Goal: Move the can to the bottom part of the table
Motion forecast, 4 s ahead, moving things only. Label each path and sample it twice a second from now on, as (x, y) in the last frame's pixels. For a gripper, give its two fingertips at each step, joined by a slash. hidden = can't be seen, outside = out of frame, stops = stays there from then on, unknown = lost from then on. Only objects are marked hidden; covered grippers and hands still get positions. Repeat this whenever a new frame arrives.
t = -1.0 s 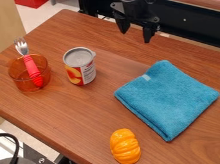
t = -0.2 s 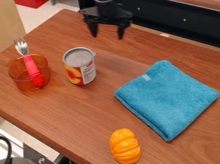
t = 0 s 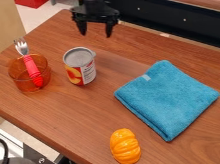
peach can with grey lid: (80, 66) (80, 66) (80, 66) (80, 75) (80, 87) (80, 101) (81, 107) (82, 110) (83, 113)
black robot gripper: (84, 35)/(108, 37) (74, 42)/(97, 43) (73, 52)/(96, 54) (74, 61)/(97, 63) (75, 71)/(99, 75) (76, 85)/(100, 92) (80, 76)/(104, 84) (85, 63)/(108, 70) (90, 49)/(112, 56)

